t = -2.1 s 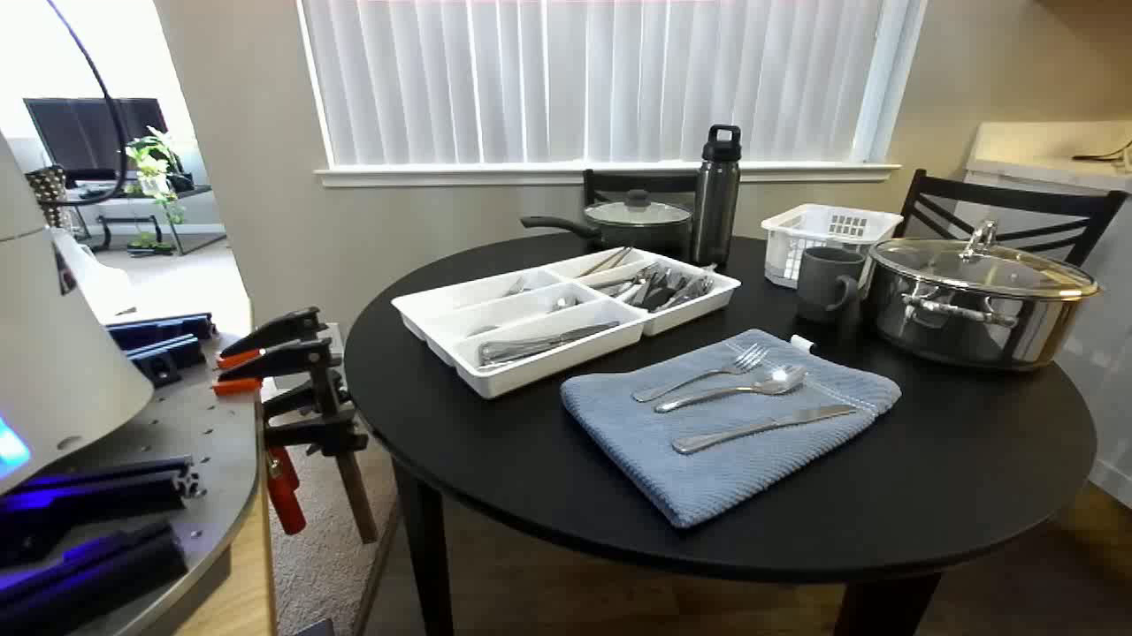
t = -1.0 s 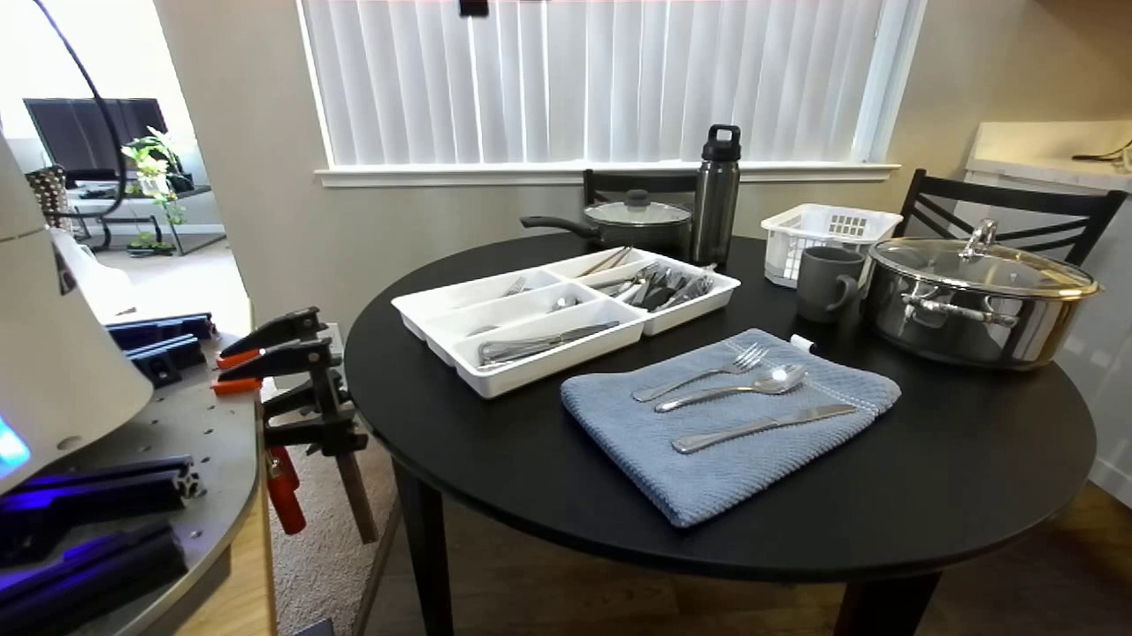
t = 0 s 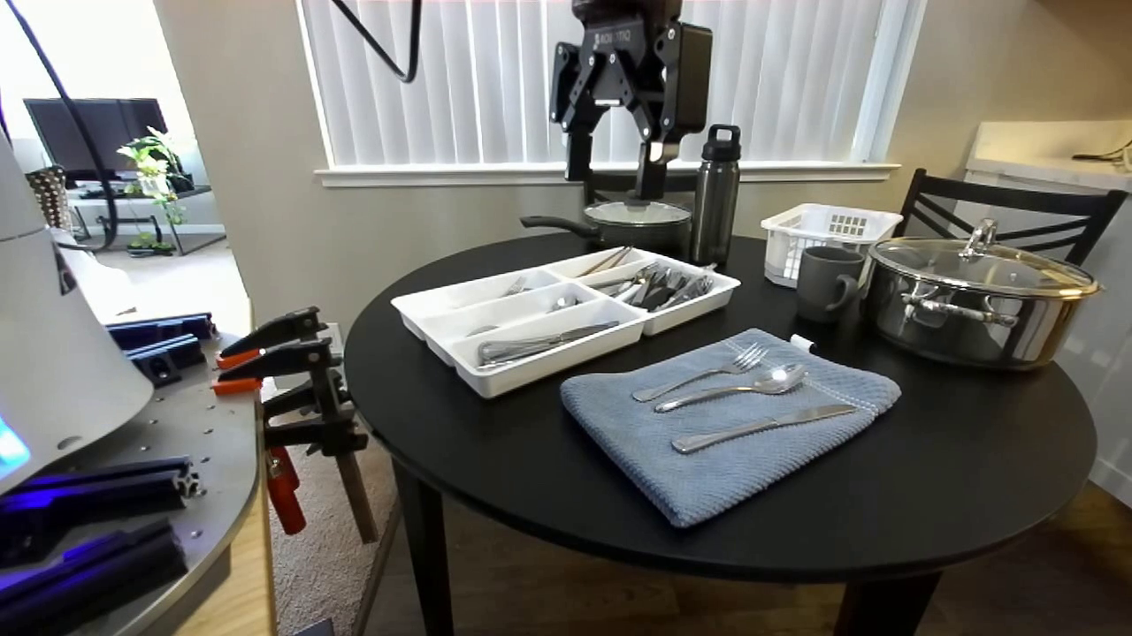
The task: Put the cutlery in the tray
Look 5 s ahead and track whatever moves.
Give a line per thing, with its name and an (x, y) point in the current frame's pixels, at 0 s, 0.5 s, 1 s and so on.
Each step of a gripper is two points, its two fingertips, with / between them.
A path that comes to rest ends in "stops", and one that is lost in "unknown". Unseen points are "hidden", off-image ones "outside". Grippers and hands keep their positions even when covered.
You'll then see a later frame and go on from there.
gripper: (646, 199)/(580, 184) (656, 221)/(596, 206) (627, 337)/(585, 307) (681, 386)/(634, 354) (723, 367)/(674, 336) (729, 379)/(684, 347) (732, 378)/(690, 349) (728, 387)/(691, 360) (730, 389)/(696, 363) (731, 387)/(699, 362) (731, 380)/(707, 361)

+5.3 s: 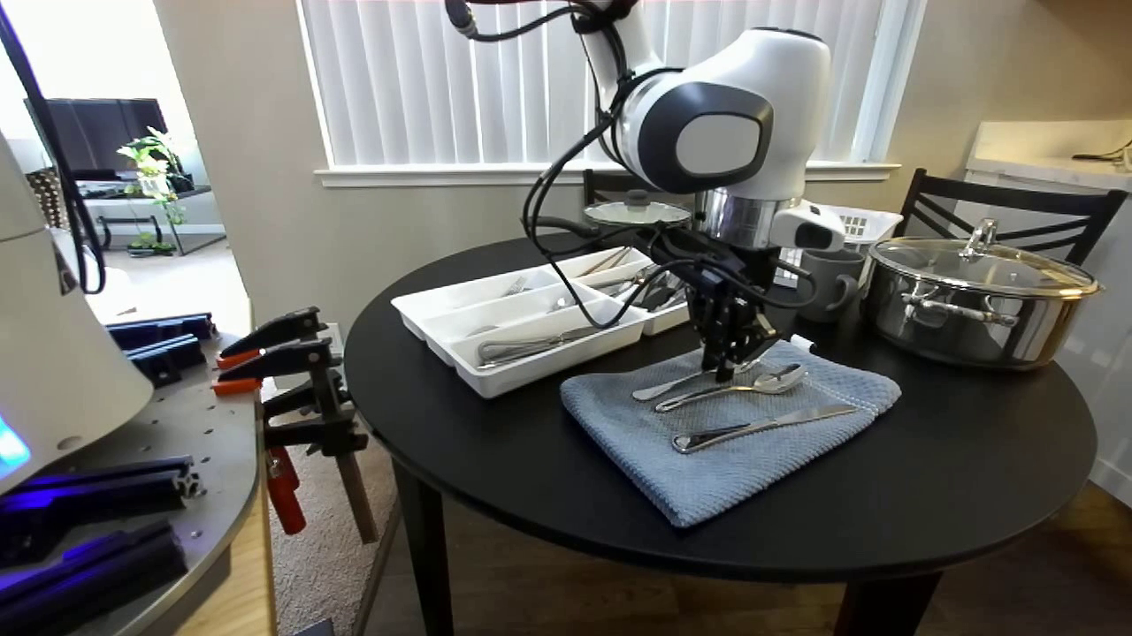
silver fork: (702, 373) (702, 373) (702, 373) (702, 373) (702, 373) (702, 373) (702, 374) (701, 353) (698, 316) (657, 255) (562, 210)
gripper: (723, 380)/(710, 369) (723, 363)/(709, 351) (713, 323)/(713, 322) (701, 343)/(690, 334) (710, 374)/(681, 347) (720, 385)/(699, 366) (722, 385)/(702, 367) (712, 380)/(709, 377) (720, 360)/(717, 358) (671, 255)/(668, 253) (570, 216)/(568, 214)

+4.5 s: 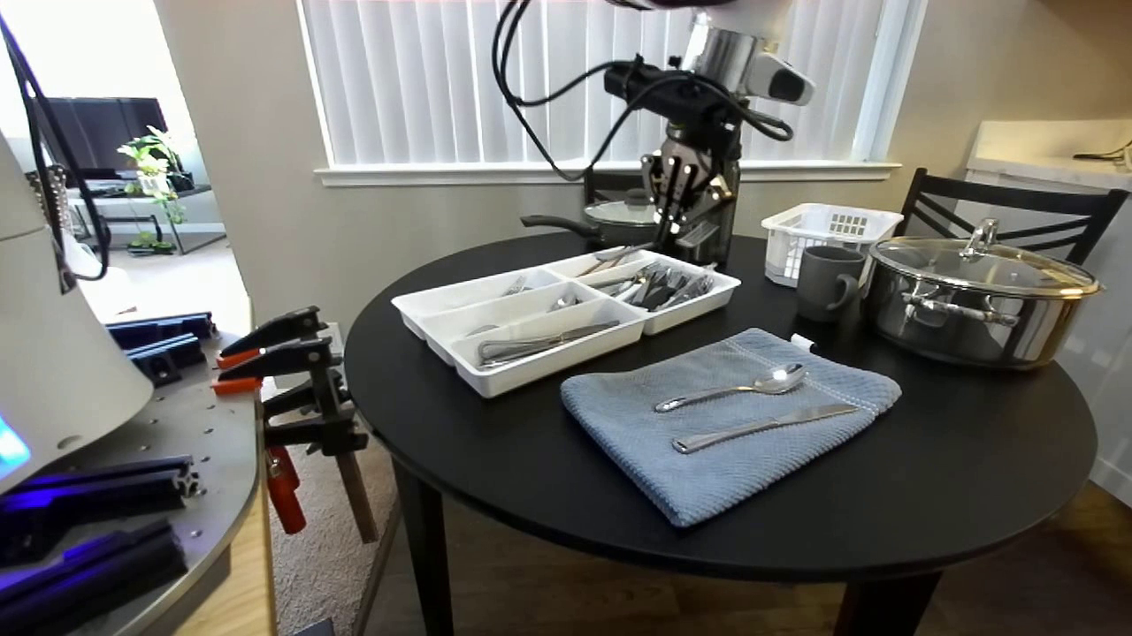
silver fork: (649, 247) (559, 212) (503, 240) (477, 267) (475, 287) (476, 298) stops
gripper: (663, 249)/(660, 246) (566, 217)/(563, 215) (508, 244)/(505, 242) (483, 270)/(480, 269) (481, 291)/(479, 289) (494, 294)/(486, 286) (529, 261)/(505, 243) (607, 246)/(565, 230) (723, 293)/(670, 271) (770, 367)/(715, 333) (754, 401)/(708, 367)

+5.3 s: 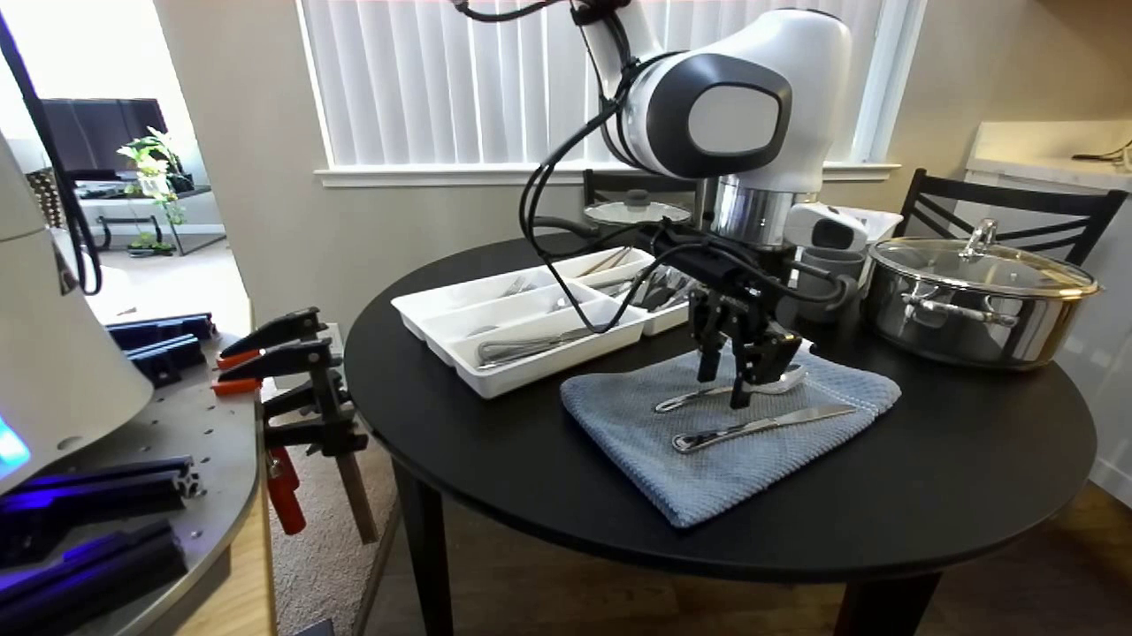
silver spoon: (732, 389) (733, 388) (730, 368) (695, 303) (596, 268) (538, 270) (514, 286) (506, 323) stops
gripper: (738, 406)/(707, 382) (722, 399)/(716, 394) (727, 390)/(721, 385) (684, 307)/(679, 304) (586, 275)/(581, 272) (527, 277)/(523, 274) (508, 283)/(501, 279) (534, 272)/(506, 257) (640, 262)/(593, 241) (760, 360)/(700, 324) (787, 435)/(728, 390)

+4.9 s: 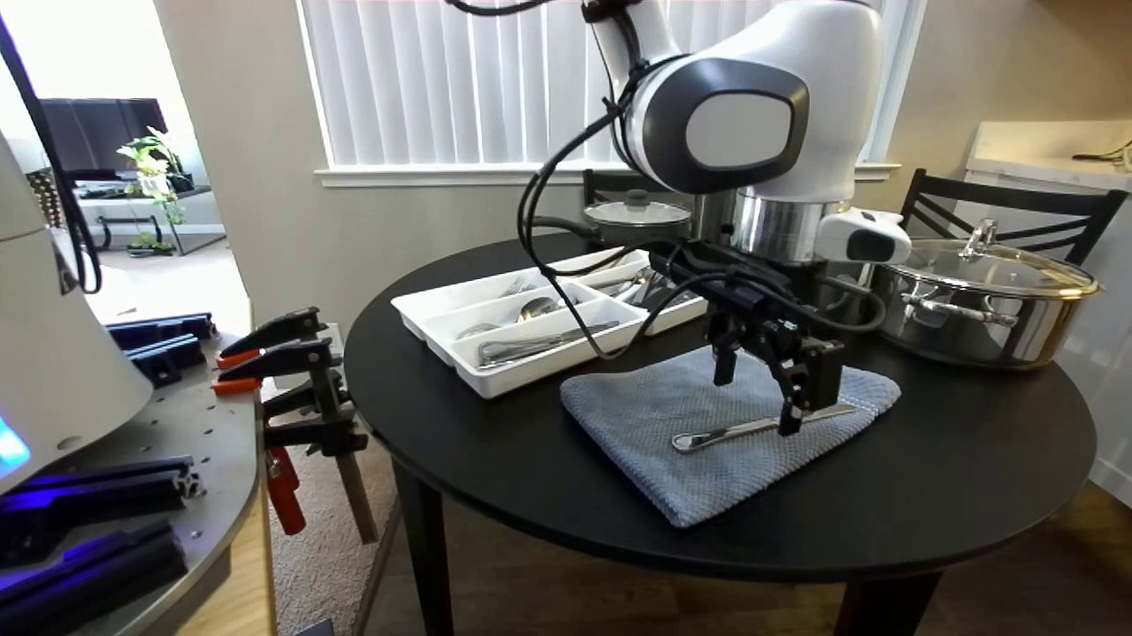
silver table knife: (764, 426) (764, 426) (766, 422) (766, 418) (765, 412) (761, 379) (753, 394) (744, 412) (738, 426) stops
gripper: (785, 431)/(725, 386) (790, 442)/(750, 411) (782, 432)/(770, 423) (781, 431)/(772, 424) (780, 426)/(771, 420) (774, 388)/(765, 382) (752, 390)/(743, 384) (740, 413)/(720, 396) (737, 414)/(717, 397) (728, 412)/(726, 410) (733, 431)/(704, 404)

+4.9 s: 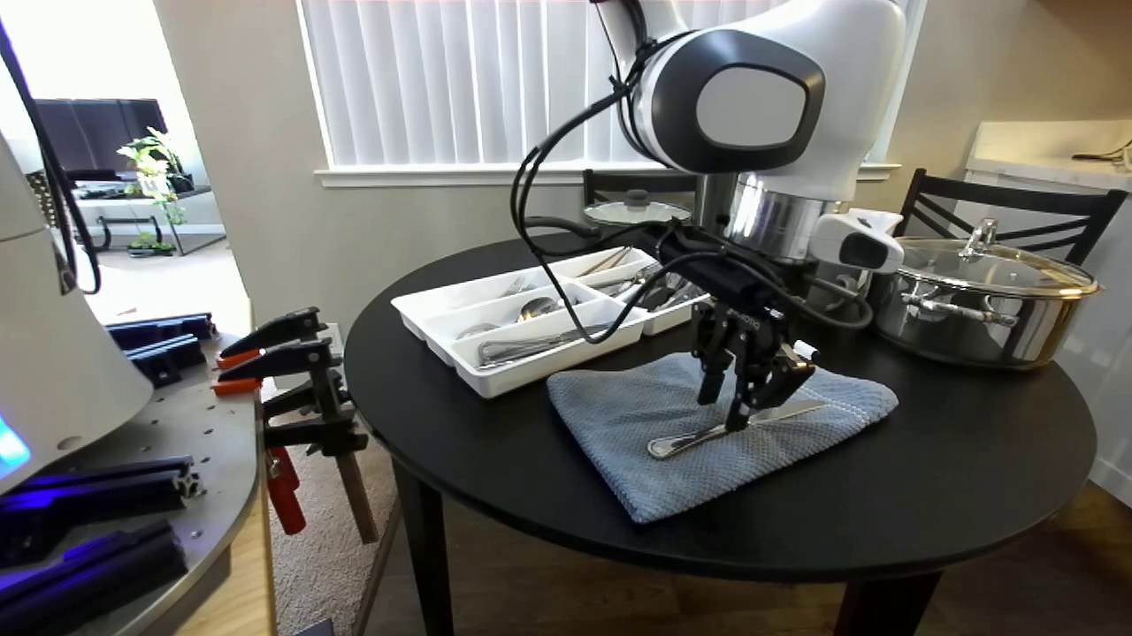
gripper: (733, 429)/(708, 405) (743, 446)/(692, 397) (713, 464)/(673, 422) (699, 452)/(686, 438) (693, 439)/(693, 438) (702, 450)/(682, 429) (695, 457)/(676, 436) (690, 446)/(687, 442) (697, 435)/(696, 435) (699, 435)/(698, 435) (707, 435)/(707, 435)

